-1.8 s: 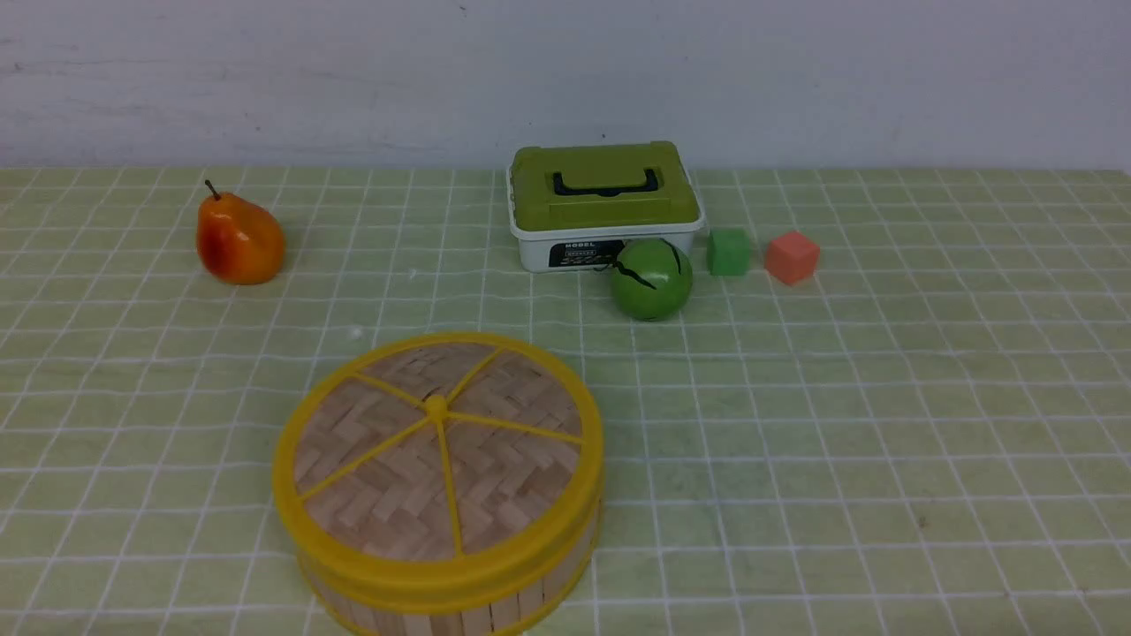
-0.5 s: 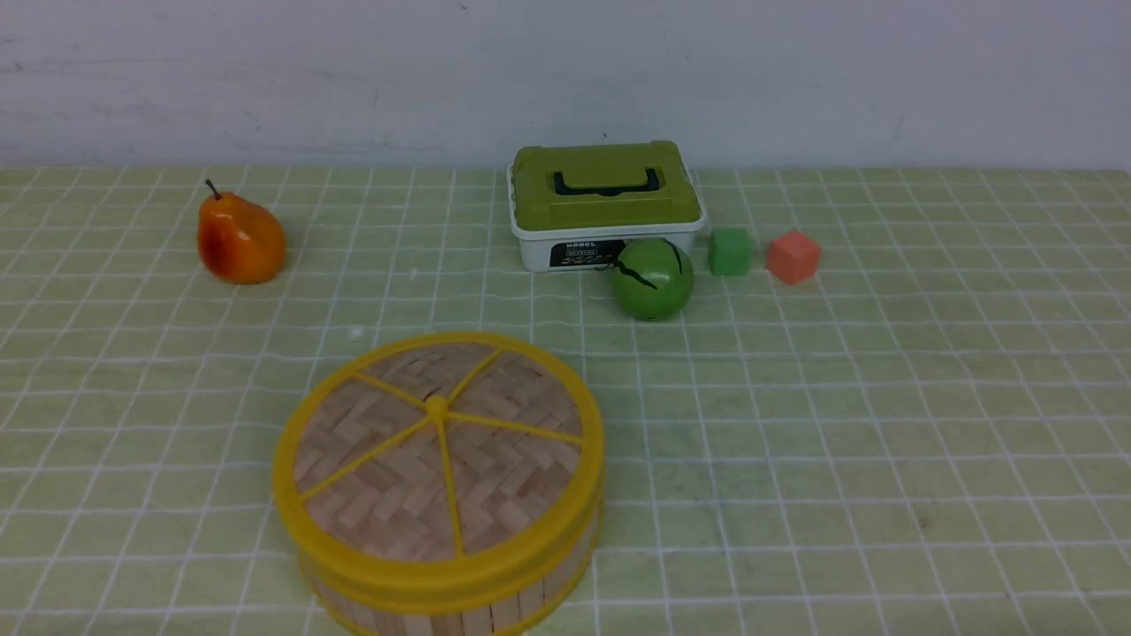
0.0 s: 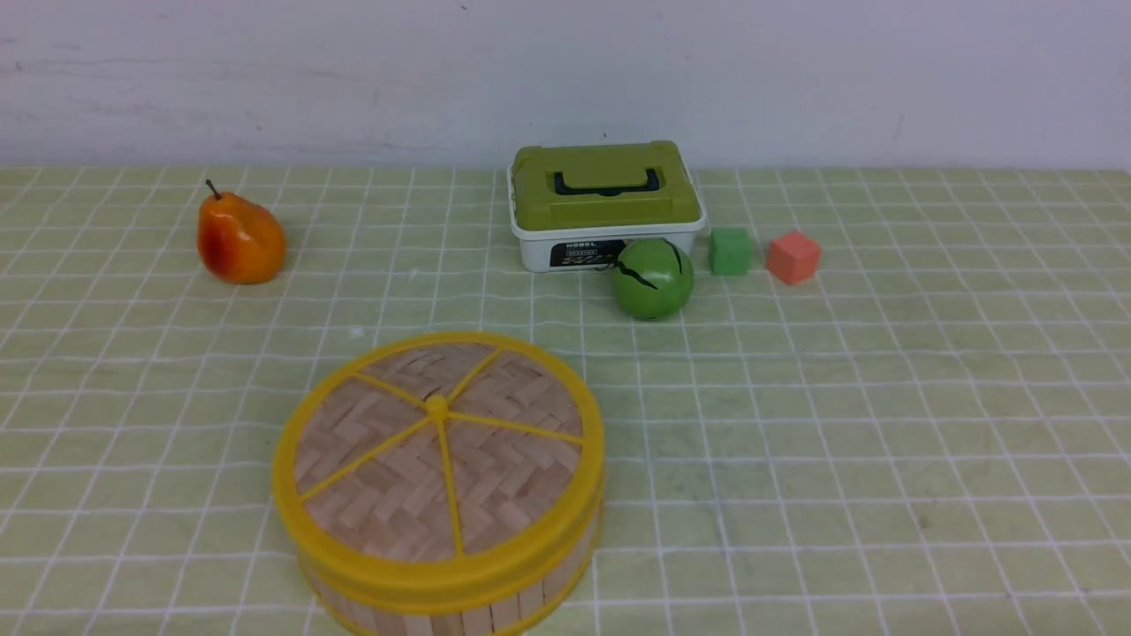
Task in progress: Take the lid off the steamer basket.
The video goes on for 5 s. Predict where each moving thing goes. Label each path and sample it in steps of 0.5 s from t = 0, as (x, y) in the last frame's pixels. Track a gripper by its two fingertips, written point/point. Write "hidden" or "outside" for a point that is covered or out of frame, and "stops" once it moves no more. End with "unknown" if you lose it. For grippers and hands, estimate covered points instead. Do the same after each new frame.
woven steamer lid with yellow rim: (440, 463) (440, 463) (440, 463) (440, 463) (440, 463) (440, 463) (440, 463) (440, 463) (440, 463) (443, 460) (622, 350)
robot's right gripper: outside outside outside outside outside (851, 229)/(853, 226) (511, 315)/(544, 287) (420, 418)/(474, 369) (415, 419)/(450, 388) (432, 419)/(443, 409) (472, 268)/(483, 257)

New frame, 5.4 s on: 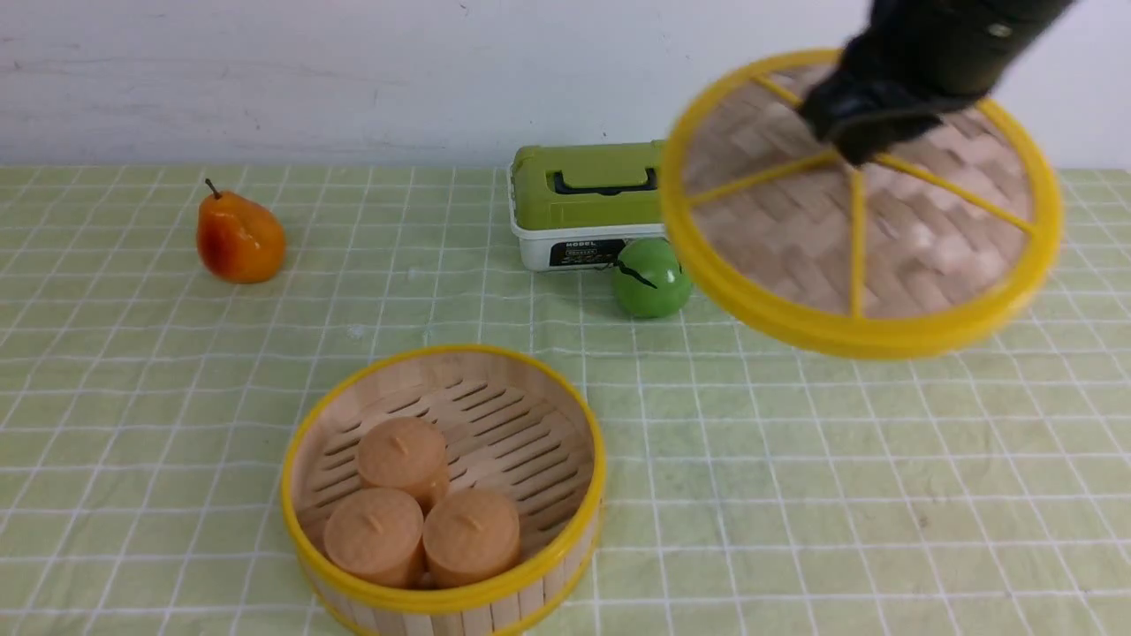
woven steamer lid with yellow rim: (859, 203) (880, 426) (850, 475) stops
robot's right gripper: (844, 150)/(859, 143) (884, 380)/(897, 377) (846, 436)/(859, 433) (878, 352)/(952, 333) outside outside outside outside outside stops

